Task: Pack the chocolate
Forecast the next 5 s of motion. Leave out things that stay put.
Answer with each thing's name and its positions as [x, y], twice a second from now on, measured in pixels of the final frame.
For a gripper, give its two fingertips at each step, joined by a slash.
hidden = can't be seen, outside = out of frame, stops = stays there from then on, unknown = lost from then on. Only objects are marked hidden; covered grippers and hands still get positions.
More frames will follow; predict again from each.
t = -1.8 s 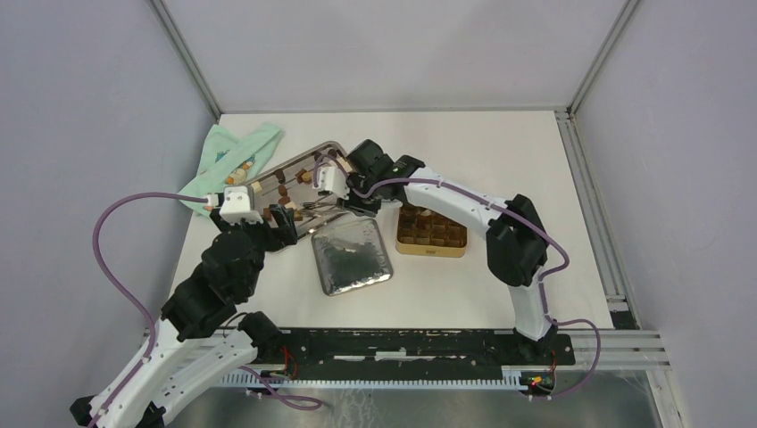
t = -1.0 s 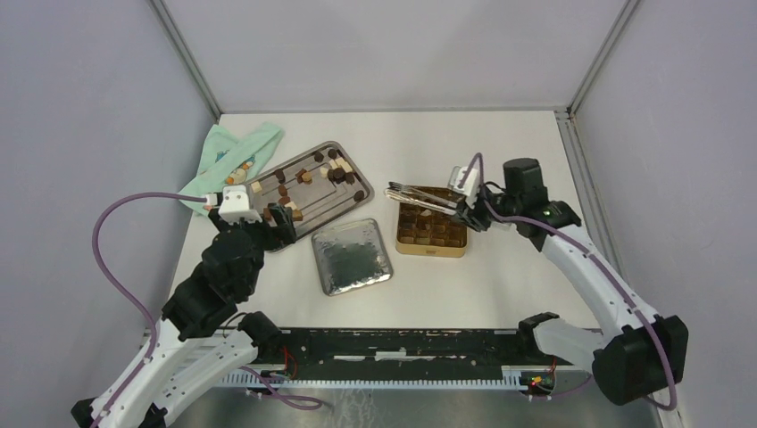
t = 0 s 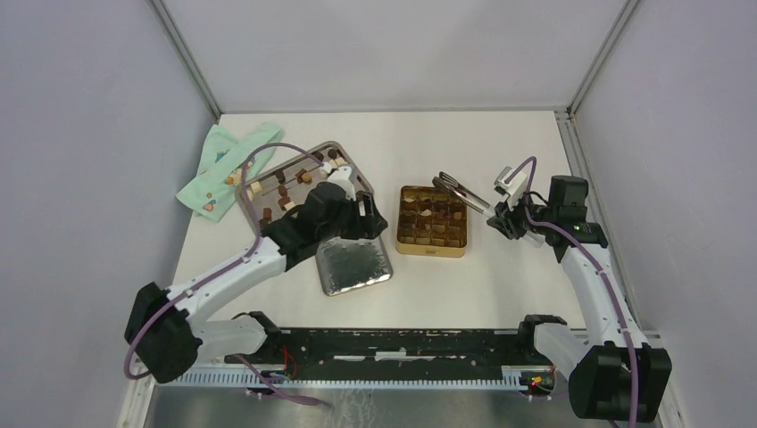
metal tongs: [486, 209] [486, 209] [486, 209] [486, 209] [484, 207] [487, 220] [491, 229] stops
dark chocolate piece: [438, 181] [438, 181] [438, 181] [438, 181] [432, 176] [431, 191] [438, 205] [442, 208] stops
robot's left gripper: [363, 222]/[386, 224] [395, 204]/[405, 203] [400, 203]/[405, 202] [401, 202]/[401, 202] [399, 191]/[399, 191] [399, 188]/[399, 188] [400, 192]/[401, 192] [394, 189]/[409, 188] [370, 180]/[399, 182] [291, 203]/[329, 209] [279, 208]/[317, 213]
robot's right gripper: [488, 220]/[494, 212] [488, 220]/[494, 212] [488, 220]/[494, 212] [487, 220]/[493, 213] [483, 220]/[489, 212] [490, 228]/[495, 219] [497, 244]/[502, 235] [495, 241]/[500, 233] stops

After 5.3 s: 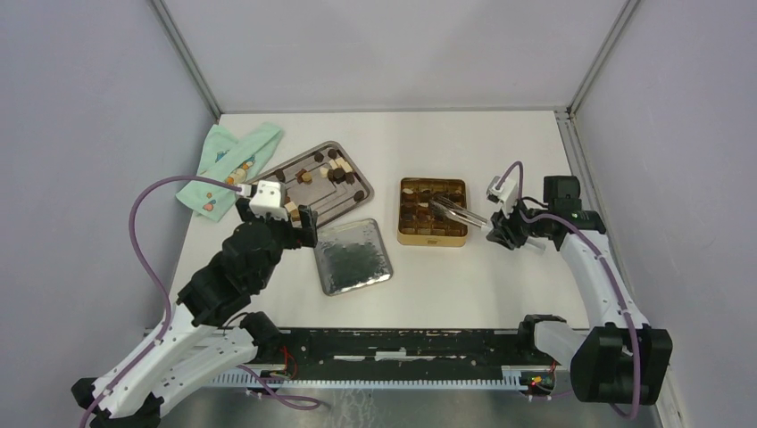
metal tongs: [486, 225] [426, 202] [357, 203] [348, 204] [340, 205] [340, 207] [355, 210] [420, 217] [484, 223] [498, 234] [502, 238]
caramel chocolate piece: [297, 215] hidden [297, 215] [297, 215] [297, 215] [297, 215] [307, 214] [369, 207] [430, 199] [448, 210] [453, 214]
robot's left gripper: [277, 207]/[315, 212] [269, 207]/[307, 208] [254, 207]/[293, 205] stops
robot's right gripper: [486, 236]/[491, 227] [431, 211]/[433, 201] [368, 209]/[369, 199] [356, 212]/[357, 202] [350, 214]/[351, 203] [346, 214]/[347, 204] [355, 214]/[356, 206] [423, 214]/[424, 205] [488, 233]/[493, 225] [502, 244]/[507, 237] [507, 249]/[512, 242]

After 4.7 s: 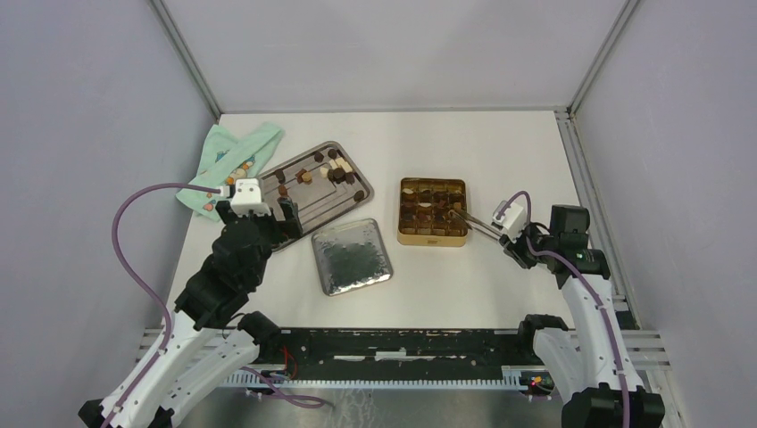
metal tongs: [502, 238] [502, 238] [502, 238] [502, 238] [493, 227] [446, 213] [395, 211] [355, 214] [334, 216] stops
robot's left gripper: [256, 206]/[295, 204] [256, 206]/[295, 204] [256, 206]/[294, 204] [256, 206]/[295, 204] [255, 206]/[294, 204] [255, 206]/[294, 204] [252, 206]/[291, 203] [239, 208]/[278, 202] stops
robot's right gripper: [505, 249]/[510, 242] [507, 249]/[512, 241] [506, 249]/[513, 241] [504, 250]/[510, 242] [497, 238]/[502, 230] [456, 224]/[459, 215] [386, 220]/[386, 211] [350, 215]/[350, 205] [345, 225]/[345, 213] stops

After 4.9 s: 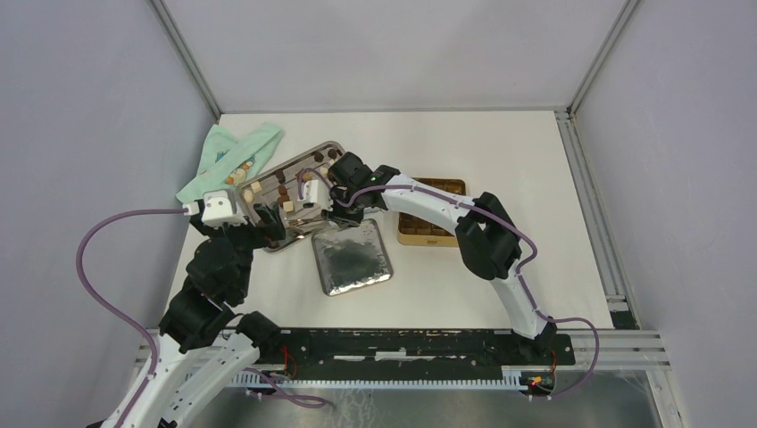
metal tongs: [331, 218] [346, 213] [428, 212] [469, 230] [466, 236] [462, 238] [459, 238] [459, 238] [452, 229] [393, 219] [355, 210]
white chocolate piece: [291, 231] [296, 216] [374, 202] [414, 213] [411, 223] [409, 227] stops
robot's right gripper: [341, 225]/[341, 217] [351, 216]/[351, 207] [435, 218]/[437, 208] [473, 236]/[476, 228] [471, 246]/[474, 238] [465, 248]/[468, 240] [465, 247]/[468, 238] [464, 247]/[468, 237] [459, 240]/[462, 230] [400, 225]/[401, 215] [351, 209]/[352, 199]

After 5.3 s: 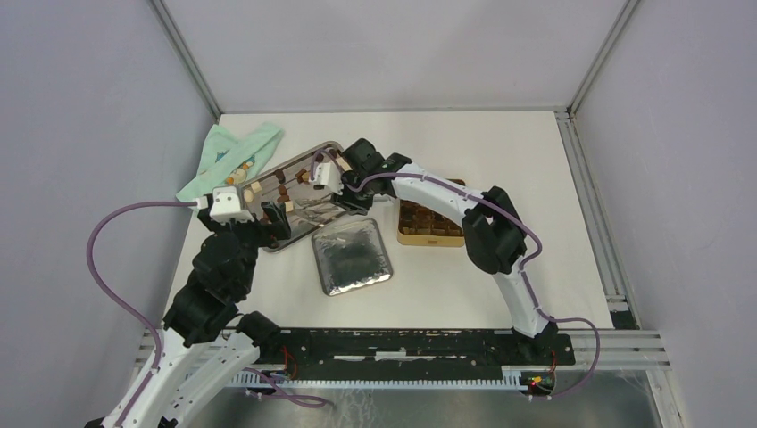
metal tongs: [343, 205] [335, 203] [331, 203] [336, 204] [346, 206] [415, 210] [466, 215] [471, 226] stops
white chocolate piece: [290, 206] [290, 206] [290, 206] [292, 206] [294, 207] [359, 202] [412, 193] [420, 202] stops
robot's right gripper: [350, 212]/[351, 202] [342, 211]/[344, 200] [338, 210]/[341, 197] [337, 210]/[339, 201] [352, 211]/[353, 202] [424, 217]/[425, 207] [470, 227]/[474, 218] [474, 235]/[478, 226] stops

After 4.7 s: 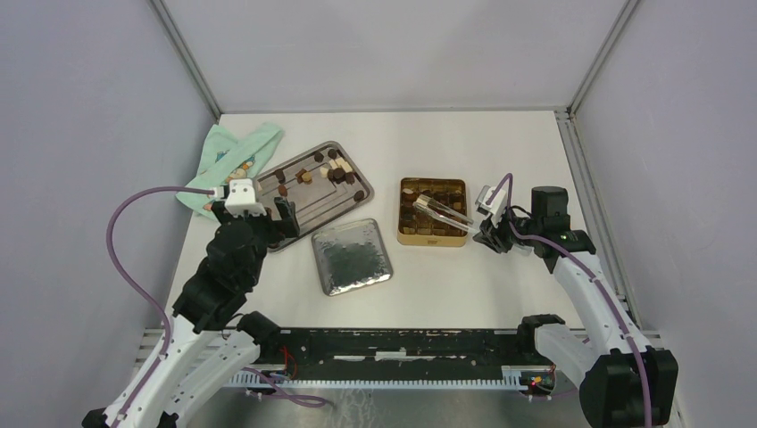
metal tongs: [472, 226] [472, 226] [472, 226] [473, 227] [474, 229] [477, 237] [477, 240] [475, 238] [476, 228] [490, 208] [493, 208]
white chocolate piece: [421, 201] [421, 201] [422, 202] [423, 203] [425, 207] [427, 217] [426, 221] [422, 230] stops
robot's left gripper: [254, 205]/[292, 203] [260, 205]/[298, 204] [261, 205]/[299, 204] [261, 205]/[299, 204] [262, 205]/[300, 204] [264, 205]/[302, 205] [264, 205]/[302, 205] [264, 205]/[302, 205] [268, 205]/[305, 206] [352, 220]/[374, 216] [393, 202]/[408, 200]
robot's right gripper: [474, 236]/[478, 227] [474, 236]/[478, 227] [474, 236]/[478, 227] [475, 237]/[479, 228] [475, 239]/[480, 230] [478, 246]/[482, 237] [478, 249]/[482, 239] [477, 250]/[482, 238] [476, 238]/[480, 228] [487, 216]/[494, 207] [490, 217]/[498, 210]

